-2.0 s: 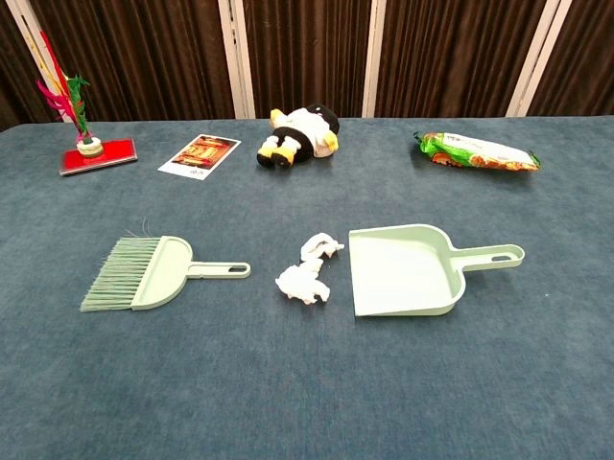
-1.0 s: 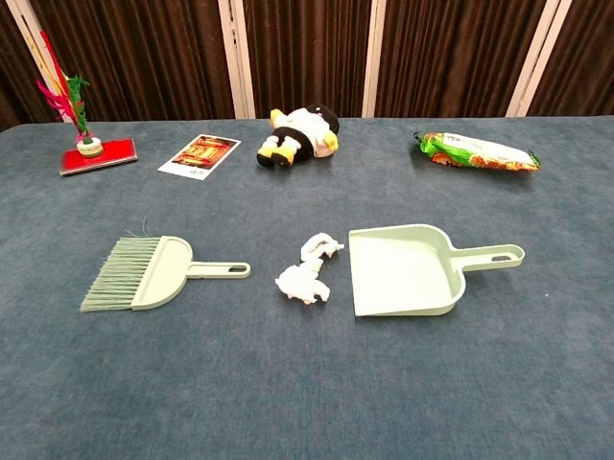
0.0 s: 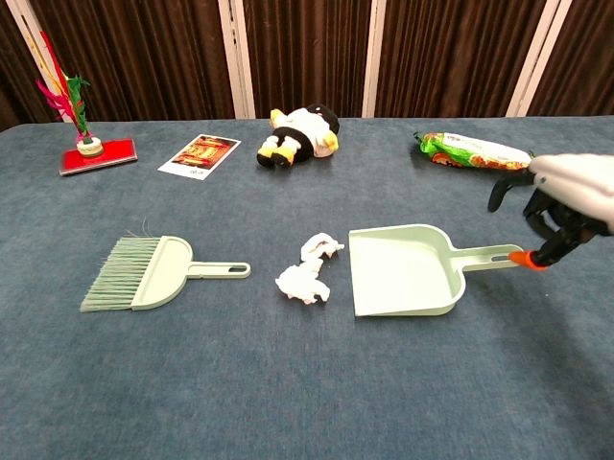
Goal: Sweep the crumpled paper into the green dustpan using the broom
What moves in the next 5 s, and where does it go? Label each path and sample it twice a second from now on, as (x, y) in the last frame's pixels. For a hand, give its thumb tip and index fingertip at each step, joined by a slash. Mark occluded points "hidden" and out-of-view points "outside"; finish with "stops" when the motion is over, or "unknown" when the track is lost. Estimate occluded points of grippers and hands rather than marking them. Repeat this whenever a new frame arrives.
green hand broom: (155, 273) (155, 273) (155, 273) (155, 273) (155, 273) (155, 273) (155, 273) (153, 275) (217, 257) (302, 249) (388, 201)
green dustpan: (414, 269) (414, 269) (412, 272) (414, 268) (421, 264) (428, 261) (434, 257) (436, 264) (429, 258) (437, 254) (445, 248)
crumpled white paper: (319, 250) (319, 250) (319, 250) (319, 250) (319, 250) (319, 250) (319, 250) (319, 250) (319, 250) hidden (365, 228)
crumpled white paper: (302, 285) (302, 285) (302, 285) (302, 285) (302, 285) (302, 285) (302, 285) (302, 285) (302, 285) (314, 291) (366, 271)
left robot hand: outside outside outside (2, 191)/(27, 120) (81, 225)/(99, 173) (168, 267)/(179, 233) (211, 287)/(217, 258) (215, 274)/(216, 253) (273, 239)/(271, 217) (360, 227)/(355, 205) (442, 165)/(433, 144)
right robot hand: (511, 256)/(492, 209) (493, 271)/(483, 241) (487, 270)/(483, 247) (491, 259)/(485, 236) (498, 252)/(491, 230) (506, 249)/(499, 227) (511, 246)/(505, 225) (514, 252)/(506, 230) (508, 247)/(501, 225) (516, 242)/(508, 221) (526, 238)/(518, 217)

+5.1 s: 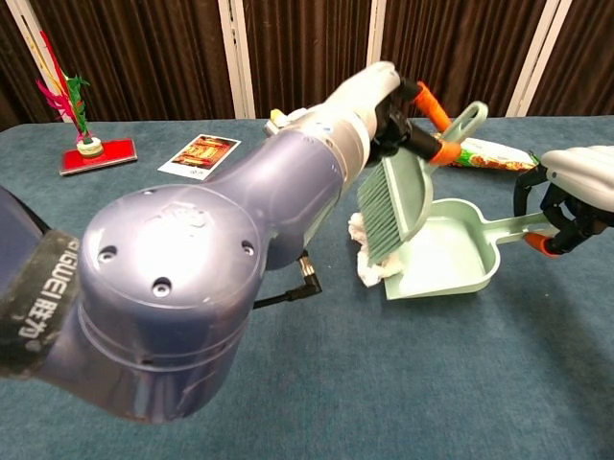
green hand broom: (405, 190) (365, 150) (325, 148) (319, 157) (314, 166) (308, 170) (313, 168) (335, 181) (357, 198) (351, 205) (355, 216)
green dustpan: (446, 247) (446, 247) (457, 234) (446, 239) (427, 253) (429, 250) (445, 232) (447, 231) (450, 233) stops
crumpled white paper: (365, 228) (364, 223) (377, 218) (368, 218) (356, 219) (359, 215) (365, 212) (357, 216) stops
crumpled white paper: (378, 265) (378, 261) (384, 255) (381, 258) (366, 267) (358, 271) (365, 265) (367, 264) stops
left robot hand: (458, 150)/(448, 129) (400, 100)/(389, 79) (353, 99)/(345, 79) (346, 109)/(338, 89) (339, 121)/(331, 100) (333, 127)/(324, 106) (338, 125)/(330, 104) (359, 135)/(351, 115) (382, 149)/(373, 129) (378, 154)/(369, 135) (387, 168)/(378, 147)
right robot hand: (529, 237)/(520, 216) (526, 235)/(518, 213) (534, 225)/(529, 204) (523, 231)/(517, 210) (505, 243)/(498, 222) (507, 238)/(500, 217) (521, 220)/(514, 200) (522, 222)/(516, 201) (527, 223)/(521, 203) (527, 226)/(521, 206) (527, 228)/(521, 208)

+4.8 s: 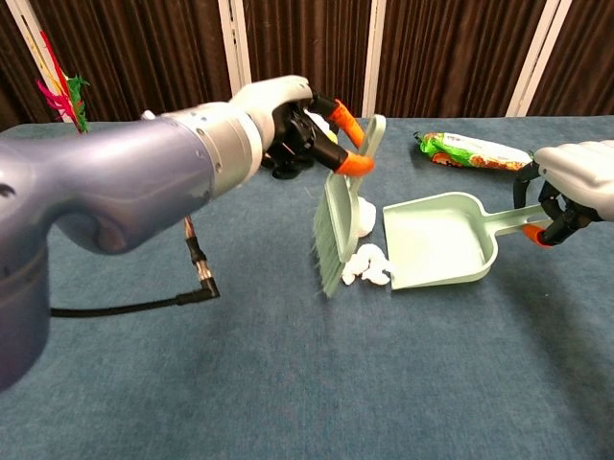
green hand broom: (342, 215) (375, 218) (413, 167) (388, 151) (351, 177) (365, 206) (428, 206) (471, 180) (392, 155) (359, 155) (337, 162)
green dustpan: (449, 238) (451, 238) (456, 236) (460, 230) (448, 232) (453, 233) (456, 235) (454, 234) (450, 236) (434, 236) (417, 243)
crumpled white paper: (357, 216) (357, 216) (362, 219) (364, 220) (364, 220) (369, 223) hidden hidden (375, 228) (369, 230) (353, 238)
crumpled white paper: (367, 264) (375, 263) (402, 248) (417, 237) (403, 241) (408, 238) (424, 238) (460, 232) (452, 229) (435, 230) (416, 237)
left robot hand: (370, 165)/(363, 144) (413, 173)/(402, 152) (448, 116)/(434, 96) (416, 100)/(402, 80) (383, 137)/(374, 113) (409, 180)/(400, 158) (473, 168)/(459, 147) (506, 133)/(488, 110) (417, 108)/(401, 85) (379, 109)/(365, 87) (355, 117)/(342, 95)
right robot hand: (526, 228)/(520, 208) (529, 228)/(522, 208) (533, 226)/(527, 206) (539, 221)/(532, 200) (523, 224)/(517, 204) (530, 223)/(523, 203) (533, 225)/(527, 205) (533, 225)/(527, 205) (526, 225)/(520, 205) (508, 228)/(503, 208) (489, 235)/(483, 214)

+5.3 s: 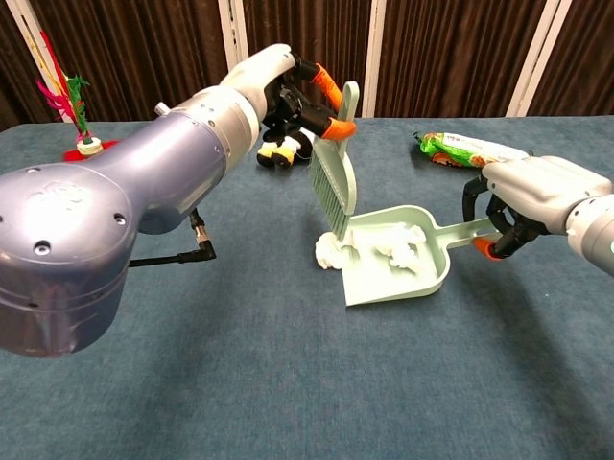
green hand broom: (335, 172) (327, 149) (289, 132) (267, 186) (315, 216) (378, 193) (394, 167) (369, 129) (264, 89) (173, 135) (175, 191)
green dustpan: (404, 253) (404, 257) (389, 268) (390, 271) (388, 272) (395, 268) (402, 265) (413, 267) stops
crumpled white paper: (335, 249) (330, 247) (319, 256) (319, 256) (331, 256) (387, 248) (381, 241) (358, 245) stops
crumpled white paper: (402, 247) (403, 251) (388, 262) (390, 264) (388, 266) (410, 268) (417, 267) (424, 269) stops
left robot hand: (353, 127)/(341, 106) (341, 102)/(327, 77) (296, 85)/(284, 60) (273, 139)/(266, 113) (329, 171)/(322, 143) (399, 146)/(387, 122) (415, 114)/(399, 93) (382, 69)/(366, 44) (266, 26)/(253, 6) (165, 94)/(165, 69) (148, 159)/(167, 77)
right robot hand: (476, 241)/(469, 220) (478, 245)/(471, 225) (463, 256)/(457, 236) (465, 261)/(458, 240) (463, 263)/(456, 241) (472, 255)/(464, 234) (478, 252)/(471, 231) (491, 254)/(476, 222) (523, 240)/(492, 178) (556, 225)/(520, 156) (578, 216)/(539, 146)

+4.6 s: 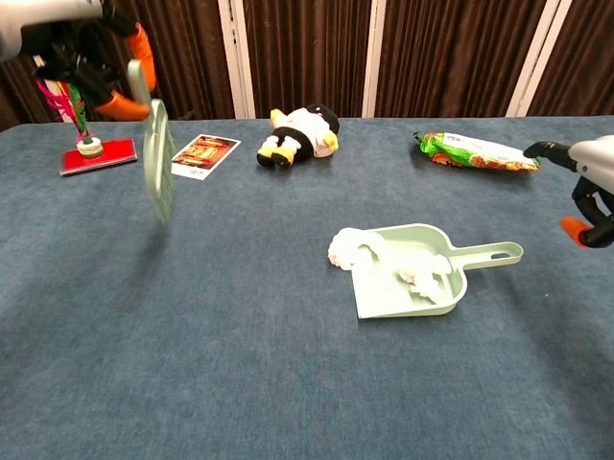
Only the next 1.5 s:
green hand broom: (156, 149) (179, 201) (195, 214) (195, 214)
left robot hand: (146, 112)/(150, 86) (149, 171)/(171, 75) (36, 185)/(65, 60) outside
right robot hand: (563, 222)/(526, 153) (581, 215)/(542, 145) (612, 206)/(610, 128) outside

